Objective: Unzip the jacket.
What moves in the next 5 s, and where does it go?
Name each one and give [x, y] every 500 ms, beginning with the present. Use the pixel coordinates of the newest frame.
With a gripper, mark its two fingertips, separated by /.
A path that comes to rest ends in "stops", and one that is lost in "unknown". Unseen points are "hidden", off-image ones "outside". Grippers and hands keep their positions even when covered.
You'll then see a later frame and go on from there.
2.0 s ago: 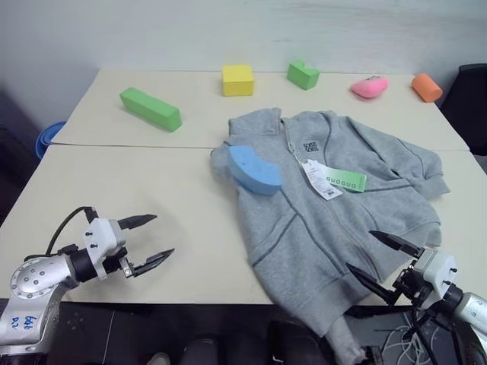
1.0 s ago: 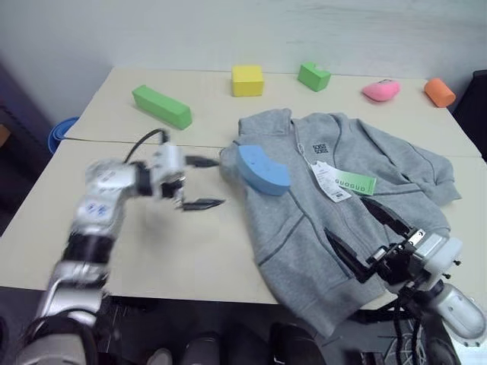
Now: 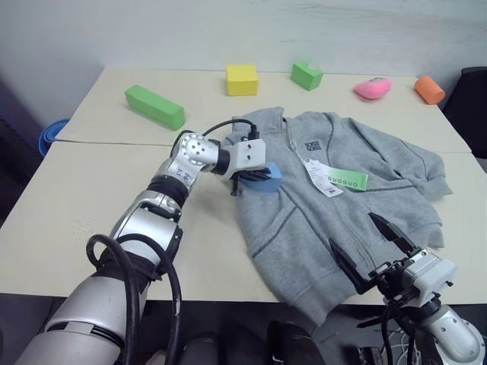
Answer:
blue arch-shaped foam block: [259, 173] [249, 169] [242, 167] [250, 175] [259, 185] [205, 179] [140, 172] [107, 175] [115, 184] [119, 190] [117, 190]
left gripper: [271, 170]/[272, 178] [246, 154]/[252, 173] [229, 149]/[237, 179] [253, 157]/[252, 192] [268, 173]/[263, 194] [207, 170]/[210, 187] [132, 167]/[146, 179] [124, 171]/[141, 185] [209, 170]/[209, 196] [246, 173]/[240, 196] [242, 183]/[240, 193]
right gripper: [369, 213]/[329, 238] [363, 213]/[325, 238] [359, 213]/[323, 239] [358, 217]/[322, 243] [358, 217]/[323, 243] [347, 208]/[314, 238] [332, 196]/[302, 233] [328, 201]/[301, 235] [338, 209]/[308, 240] [362, 218]/[326, 242] [381, 224]/[342, 244]

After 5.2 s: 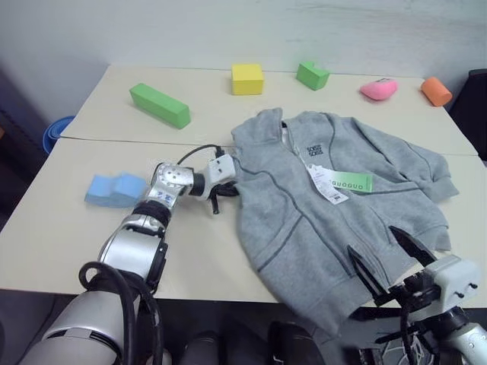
blue arch-shaped foam block: [116, 190] [115, 195] [115, 198] [115, 201] [115, 200] [123, 198] [129, 200] [125, 209] [119, 211] hidden [90, 223]
gray zip-up jacket: [332, 208] [328, 215] [326, 220] [326, 226] [327, 233] [328, 237] [328, 238] [321, 237] [303, 236] [278, 237] [269, 243]
white and green paper tags: [336, 182] [333, 194] [331, 206] [330, 214] [333, 218] [336, 220] [338, 220] [331, 214] [310, 201] [275, 193] [264, 208]
left gripper: [240, 187]/[240, 192] [233, 216]/[233, 223] [229, 243]/[230, 249] [231, 263]/[232, 273] [242, 276]/[243, 295] [248, 216]/[252, 240] [272, 164]/[279, 180] [268, 172]/[271, 178] [232, 170]/[235, 175] [189, 181]/[193, 184] [177, 210]/[182, 216]
right gripper: [389, 226]/[348, 245] [366, 236]/[338, 257] [362, 254]/[346, 268] [377, 258]/[367, 270] [422, 245]/[410, 255] [415, 231]/[390, 251] [396, 222]/[363, 247] [391, 225]/[356, 251] [387, 223]/[353, 253] [392, 226]/[363, 256] [412, 211]/[380, 234]

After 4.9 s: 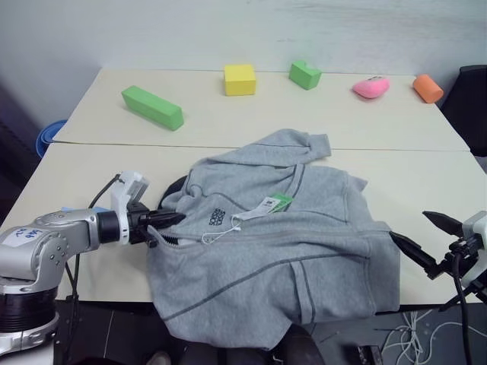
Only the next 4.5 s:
blue arch-shaped foam block: [90, 222] [91, 226] [93, 227] [71, 222] [70, 220] [71, 219] [75, 222] [79, 224] [79, 225] [75, 224]
white and green paper tags: [266, 207] [260, 211] [258, 211] [253, 212] [252, 211] [274, 198] [361, 183] [447, 167] [458, 175] [409, 213]
left gripper: [183, 214]/[186, 217] [155, 193]/[164, 214] [207, 188]/[199, 226] [202, 224]/[204, 256] [200, 224]/[202, 257] [201, 226]/[202, 260] [202, 229]/[202, 263] [203, 231]/[203, 266] [194, 231]/[195, 267] [175, 229]/[177, 266]
right gripper: [422, 212]/[389, 232] [370, 208]/[347, 243] [286, 199]/[276, 236] [252, 190]/[245, 225] [238, 192]/[235, 219] [256, 195]/[256, 198] [348, 185]/[347, 191] [439, 176]/[438, 183] [467, 185]/[456, 200] [445, 218]/[414, 249]

